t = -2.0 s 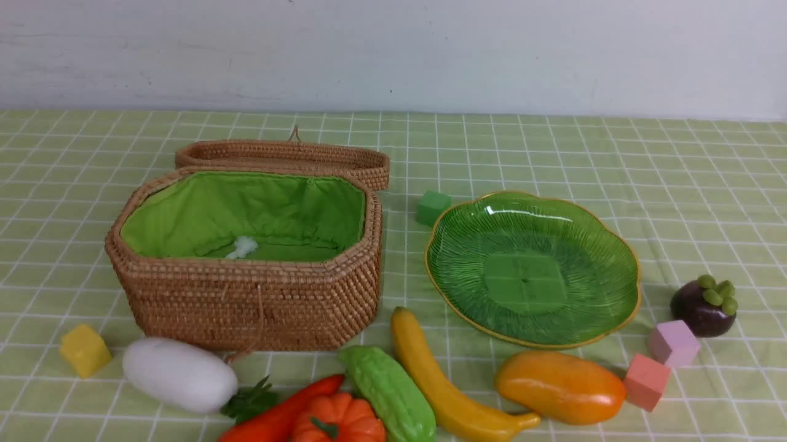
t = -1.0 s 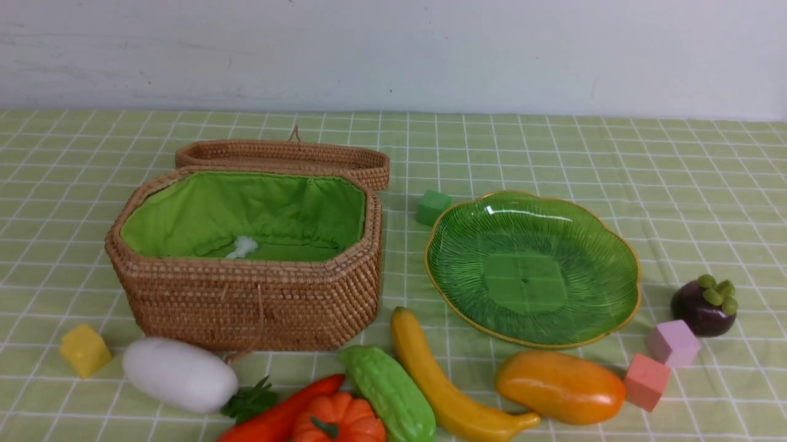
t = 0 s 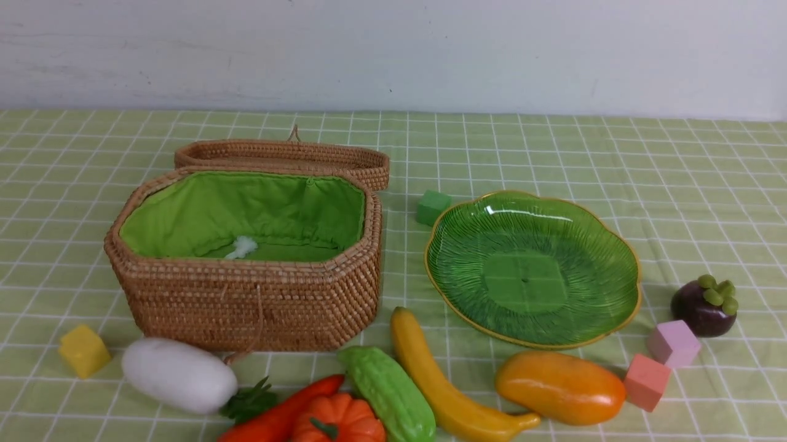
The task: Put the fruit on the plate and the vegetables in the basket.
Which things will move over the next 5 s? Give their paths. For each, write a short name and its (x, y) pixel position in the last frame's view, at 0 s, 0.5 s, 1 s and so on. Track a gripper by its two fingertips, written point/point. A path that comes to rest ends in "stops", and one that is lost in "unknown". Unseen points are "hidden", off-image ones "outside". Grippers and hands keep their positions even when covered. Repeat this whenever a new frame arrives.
white radish: (184, 377) (184, 377) (184, 377) (184, 377) (186, 377) (170, 383) (176, 374) (176, 374) (169, 384) (152, 352) (218, 192)
robot's left gripper: outside outside (54, 361)/(84, 335) (140, 379)/(194, 332) (151, 393)/(203, 347) (144, 391)/(189, 354) (140, 368)/(140, 367) (129, 368)/(189, 318) (147, 398)/(198, 358) (104, 373)/(170, 330) (200, 171)/(241, 126)

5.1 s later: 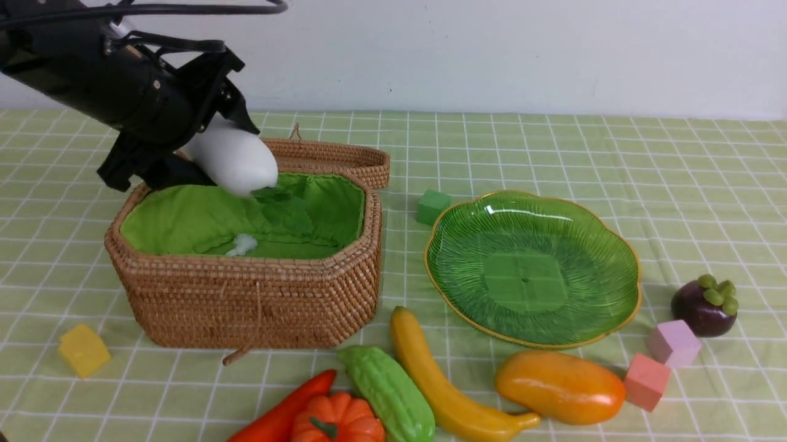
white radish: (231, 160) (221, 149) (221, 128) (277, 246) (277, 246) (277, 246) (277, 246) (277, 246) (277, 248) stops
red-orange carrot: (275, 416) (275, 416) (275, 416) (275, 416) (272, 417) (268, 419) (264, 420) (225, 264) (255, 171) (261, 236) (261, 236)
robot's left gripper: (210, 174)/(250, 131) (198, 159)/(247, 121) (195, 143)/(241, 98) (214, 165)/(267, 119) (225, 292)/(272, 294) (224, 401)/(261, 427) outside (138, 201)/(163, 239) (236, 164)/(253, 208) (239, 171)/(283, 224) (266, 387)/(312, 394)

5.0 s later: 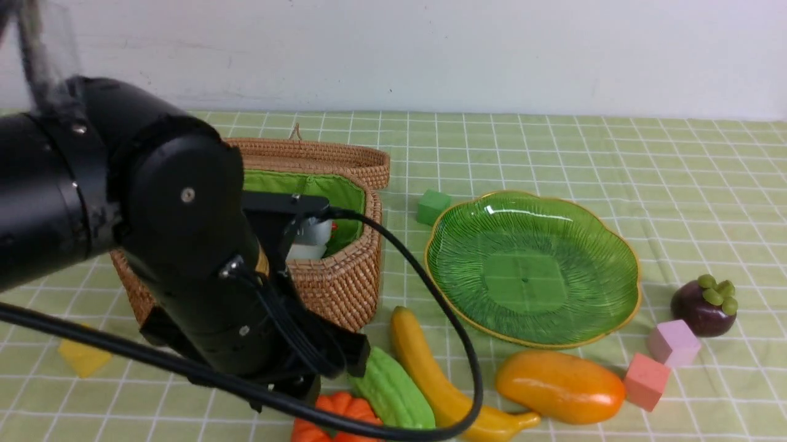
orange pumpkin: (338, 425) (335, 425) (331, 425) (267, 359) (192, 199) (211, 252) hidden hidden hidden (212, 252) (213, 253)
green gourd: (390, 393) (390, 393) (390, 393) (387, 394) (387, 394) (387, 394) (387, 394) (387, 394) (388, 388) (360, 323) (257, 162)
robot's left gripper: (266, 387)/(312, 394) (288, 418)/(328, 425) (300, 420)/(330, 426) (290, 394)/(295, 396) (188, 135)/(195, 136) (169, 178)/(228, 173) (292, 354)/(356, 341) (358, 401)/(408, 380) (368, 401)/(403, 387) (352, 335)/(394, 320) (239, 186)/(265, 159)

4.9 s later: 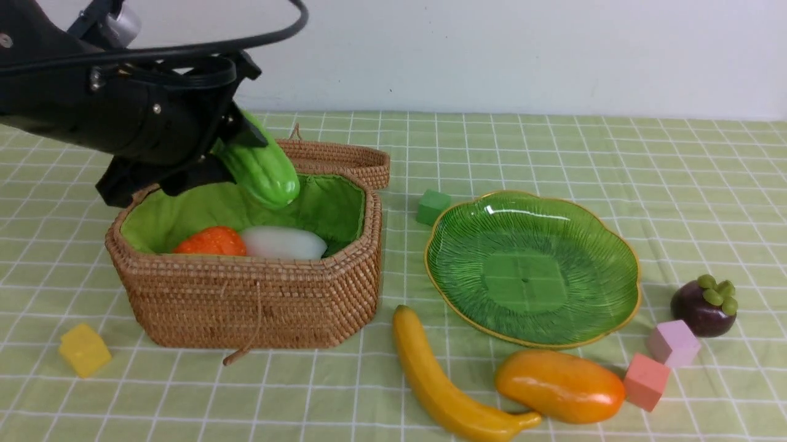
green gourd: (253, 157) (272, 181) (291, 205) (306, 223) stops
robot's left gripper: (233, 170)/(261, 143) (238, 200)/(280, 156) (61, 172)/(98, 157) outside outside outside outside outside stops

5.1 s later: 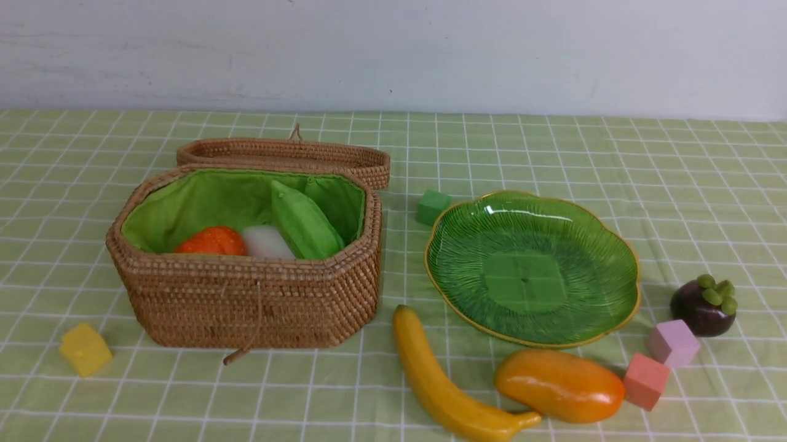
white radish: (273, 247) (273, 247) (273, 247) (273, 247) (273, 247) (273, 247) (273, 247) (273, 247) (269, 240) (263, 231) (272, 229)
green gourd: (306, 223) (306, 223) (306, 223) (306, 223) (306, 223) (306, 223) (306, 223) (306, 223) (296, 219) (283, 212) (274, 216)
purple mangosteen: (703, 307) (703, 307) (705, 271) (709, 212) (643, 214) (541, 271) (540, 274) hidden hidden (509, 291) (529, 286)
yellow banana: (448, 390) (448, 390) (448, 390) (448, 390) (448, 390) (448, 390) (447, 390) (444, 390) (461, 297) (482, 180) (489, 225)
orange mango: (561, 387) (561, 387) (561, 387) (561, 387) (561, 387) (561, 387) (561, 387) (561, 387) (585, 394) (615, 404) (612, 402)
salmon-red cube: (646, 382) (646, 382) (646, 382) (646, 382) (646, 382) (646, 382) (646, 382) (646, 382) (656, 379) (669, 374) (669, 374)
wicker basket with green lining: (247, 252) (247, 252) (247, 252) (247, 252) (247, 252) (247, 252) (247, 252) (247, 252) (246, 244) (243, 235) (243, 235)
robot's right gripper: outside (731, 230)/(785, 248) (689, 272)/(758, 289) (676, 303)/(734, 317) (581, 172)/(634, 172) (520, 272)/(570, 265) (519, 256)/(568, 237) (397, 410)/(429, 366) (419, 404)/(439, 383) (435, 168)/(464, 168) (449, 226)/(472, 241)

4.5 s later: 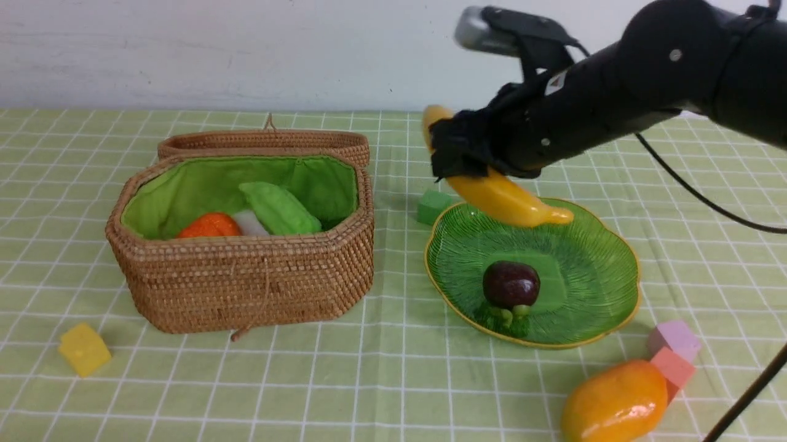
white radish: (263, 231) (272, 229) (281, 228) stops
green gourd: (283, 212) (274, 216) (265, 220) stops
purple mangosteen: (509, 291) (529, 286) (549, 281) (561, 282) (559, 282) (557, 282) (557, 282) (557, 282) (557, 282) hidden (557, 282)
yellow banana: (482, 180) (489, 225) (495, 270) (497, 282) stops
orange mango: (615, 404) (612, 402) (609, 401) (608, 401) (603, 403) (599, 408) (598, 414) (596, 412) (591, 401) (573, 354) (580, 201)
robot's right gripper: (435, 168)/(464, 168) (449, 226)/(472, 241) (457, 164)/(514, 170) (632, 413)/(618, 354) (631, 426)/(606, 373) (626, 429)/(601, 376) (606, 414)/(606, 413) outside/(604, 368) outside/(590, 379) (574, 397)/(572, 343) (546, 218)/(584, 199)

